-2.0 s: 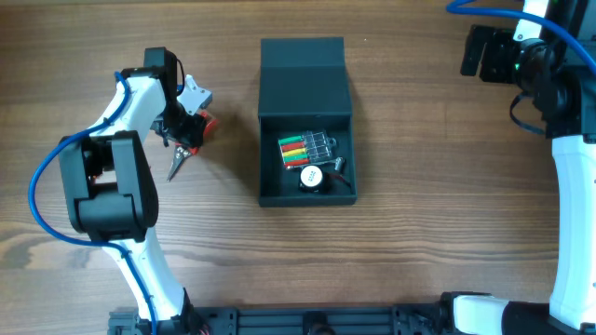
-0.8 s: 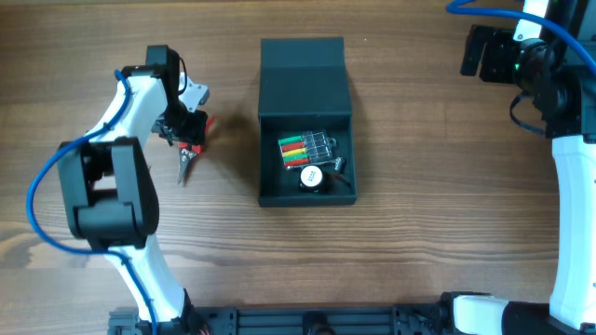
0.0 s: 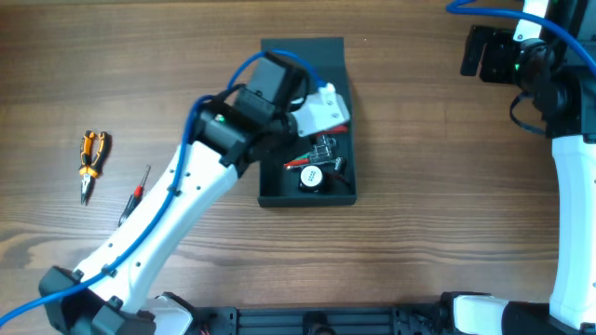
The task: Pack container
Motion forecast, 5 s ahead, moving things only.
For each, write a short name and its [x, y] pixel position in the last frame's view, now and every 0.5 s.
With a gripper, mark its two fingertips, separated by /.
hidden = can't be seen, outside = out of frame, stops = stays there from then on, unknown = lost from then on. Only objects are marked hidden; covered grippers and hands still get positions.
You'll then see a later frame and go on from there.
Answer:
red-handled snips: [313, 135] [313, 137] [314, 138] [313, 139] [313, 139] [313, 139] [313, 139] [310, 141] [295, 154] stops
robot's left gripper: [307, 119]/[313, 136] [314, 157]/[314, 157] [317, 121]/[324, 137] [269, 96]/[292, 110] [167, 96]/[191, 94] [150, 101]/[150, 101] [152, 107]/[152, 107] [152, 107]/[152, 107] [152, 107]/[152, 107] [139, 110]/[164, 104] [112, 170]/[168, 159]
robot's right gripper: [469, 42]/[530, 46] [468, 43]/[530, 47] [458, 45]/[519, 44] [423, 73]/[464, 68] [370, 85]/[373, 84] [328, 95]/[328, 95] [317, 101]/[317, 101] [312, 113]/[313, 113] [289, 136]/[289, 136] [295, 126]/[312, 109] [360, 9]/outside

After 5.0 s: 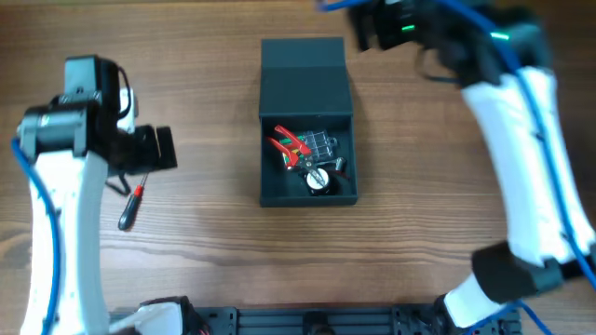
red and black screwdriver: [134, 199] [134, 199] hidden [134, 199] [134, 199] [134, 199] [134, 199] [140, 200] [145, 202] stops
robot's left gripper: [112, 170]/[168, 159] [110, 222]/[170, 210] [115, 203]/[172, 203] [101, 210]/[151, 201] [115, 197]/[160, 194] [127, 192]/[168, 196] [126, 199]/[161, 202] [145, 197]/[156, 198] [147, 196]/[156, 197] [152, 195]/[153, 195] [152, 194]/[153, 194]
robot's right gripper: [360, 9]/outside [394, 10]/outside [394, 9]/outside [394, 10]/outside [394, 14]/outside [395, 19]/[451, 3] [395, 23]/[451, 8] stops

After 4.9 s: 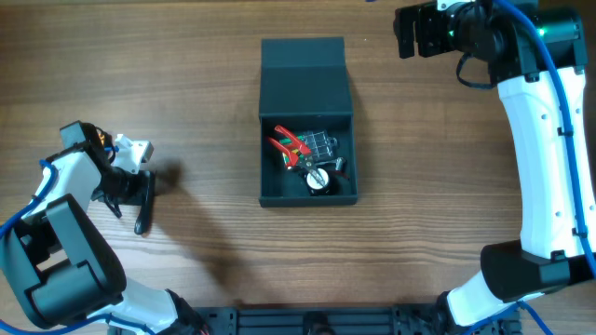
red and black screwdriver: [145, 203] [148, 201] [157, 187] [176, 156] [210, 127] [276, 132] [311, 151] stops
robot's left gripper: [152, 195]/[153, 195] [151, 191]/[151, 191] [157, 187]/[157, 187] [171, 173]/[171, 173] [223, 104]/[224, 104] [310, 120]/[310, 120] [324, 147]/[324, 148] [321, 147]/[326, 167] [316, 135]/[329, 175] [156, 77]/[212, 92] [56, 121]/[113, 111]
robot's right gripper: [396, 27]/[452, 12] [396, 27]/[452, 12] [396, 27]/[452, 12] [396, 27]/[452, 12] [396, 24]/[453, 15] [471, 3]/[525, 20] [473, 2]/[527, 20] [473, 2]/[527, 20] [473, 3]/[527, 20] stops

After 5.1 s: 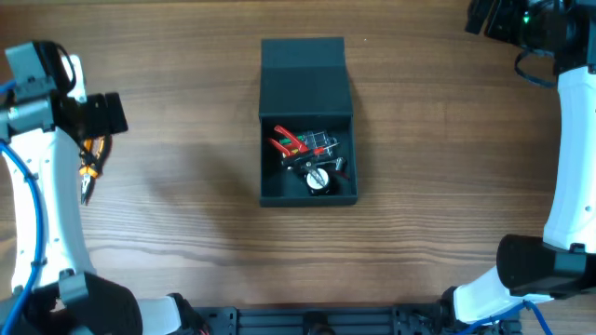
robot's left gripper: [61, 130]/[115, 119] [66, 163]/[116, 152] [72, 160]/[118, 152] [74, 161]/[117, 151] [79, 163]/[120, 154] [80, 162]/[119, 153] [78, 169]/[120, 162] [83, 169]/[116, 163] [87, 168]/[111, 164] [91, 167]/[107, 164] [91, 166]/[106, 164]
robot's right gripper: [471, 8]/[525, 23] [470, 13]/[524, 28] [469, 19]/[523, 33] [468, 24]/[522, 39] [467, 27]/[521, 42] stops

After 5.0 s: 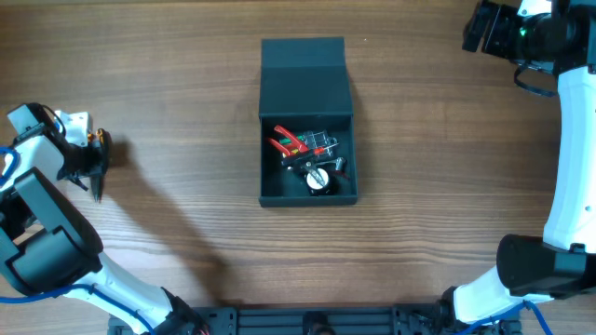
orange and black pliers: [98, 164] [109, 159] [166, 96] [215, 101] [262, 123] [309, 144] [313, 139] stops
robot's left gripper: [91, 166]/[106, 164] [103, 162]/[118, 160] [152, 95]/[168, 97] [293, 90]/[301, 105] [305, 126]/[310, 139] [310, 136]/[314, 148] [310, 127]/[317, 154] [306, 120]/[317, 158] [265, 66]/[301, 96] [219, 51]/[223, 51] [239, 71]/[241, 71]
robot's right gripper: [466, 31]/[520, 46] [466, 31]/[520, 45] [467, 27]/[521, 42] [486, 12]/[540, 29] [537, 24]/[590, 49] [535, 29]/[588, 54] [534, 32]/[587, 57] [533, 33]/[587, 57] [502, 36]/[514, 38] [453, 40]/[454, 40] [402, 68]/[403, 68]

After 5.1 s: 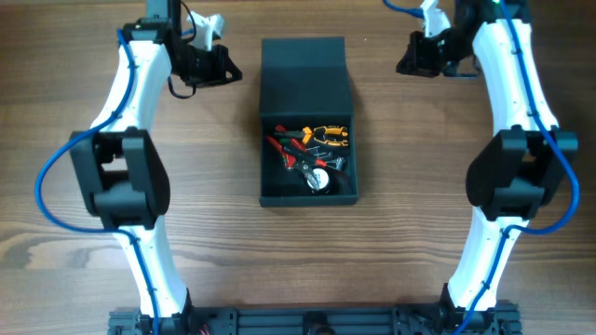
robot's left gripper: [242, 78]/[243, 78] [250, 88]/[250, 88] [254, 100]/[254, 100] [270, 102]/[270, 102] [271, 102]/[271, 102] [271, 101]/[271, 101] [271, 101]/[271, 101] [268, 79]/[268, 79] [271, 71]/[271, 71] [268, 64]/[268, 64] [261, 77]/[261, 77]
robot's right gripper: [396, 70]/[397, 70] [382, 82]/[383, 82] [368, 94]/[369, 94] [364, 95]/[365, 95] [353, 98]/[355, 98] [348, 109]/[349, 109] [346, 108]/[347, 109] [347, 98]/[348, 98] [357, 75]/[358, 75] [362, 82]/[363, 82] [376, 86]/[378, 85]

